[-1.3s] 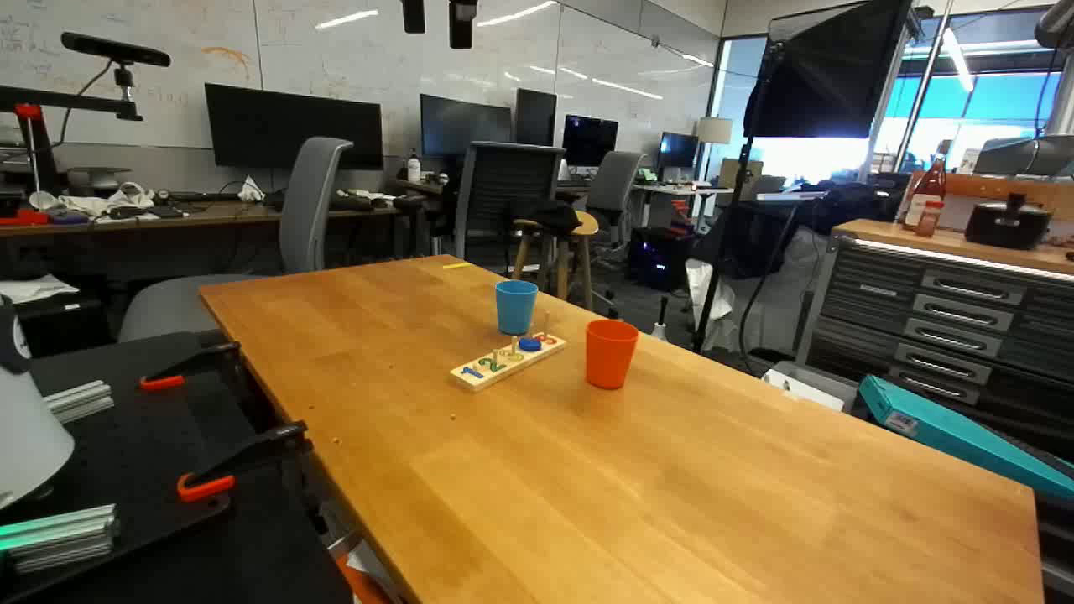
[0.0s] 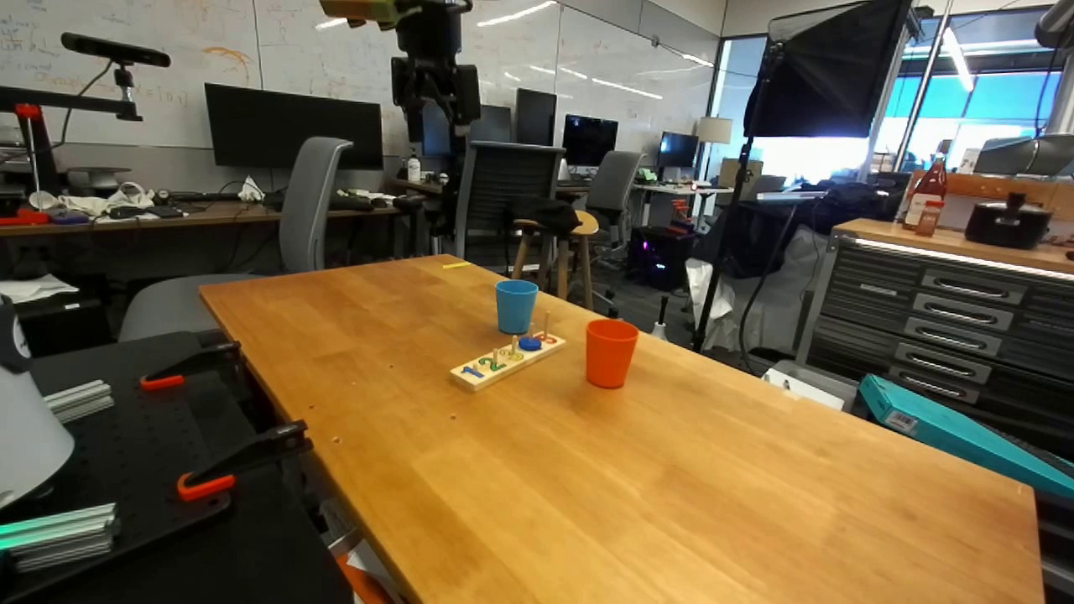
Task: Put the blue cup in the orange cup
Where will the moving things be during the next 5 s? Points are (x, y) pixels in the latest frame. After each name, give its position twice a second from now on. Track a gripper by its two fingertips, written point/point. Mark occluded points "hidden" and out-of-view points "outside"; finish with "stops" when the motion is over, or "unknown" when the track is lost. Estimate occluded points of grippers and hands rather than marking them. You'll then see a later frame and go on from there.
blue plastic cup: (515, 307) (515, 307) (515, 307) (515, 307) (515, 303) (525, 302) (536, 292) (579, 273) (618, 277) (621, 291) (618, 312)
gripper: (459, 154)/(419, 143) (472, 241)/(439, 231) (509, 270)/(480, 262) (516, 283)/(489, 276) (529, 294)/(506, 289) (527, 298)/(521, 296) (527, 288)/(526, 288) (568, 261)/(566, 261) (613, 270)/(611, 270) (613, 287)/(611, 287) (615, 291)/(612, 290)

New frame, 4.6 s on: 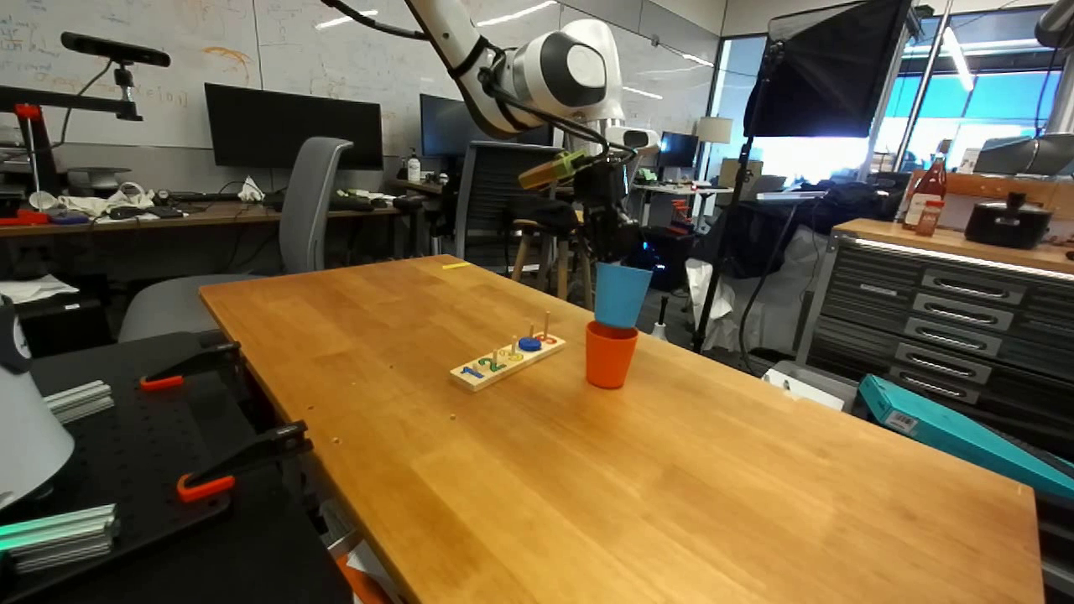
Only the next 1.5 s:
blue plastic cup: (621, 294) (617, 316) (613, 339) (613, 339)
gripper: (613, 288)/(611, 288) (617, 292)/(611, 291) (623, 281)/(597, 278) (585, 229)/(549, 224)

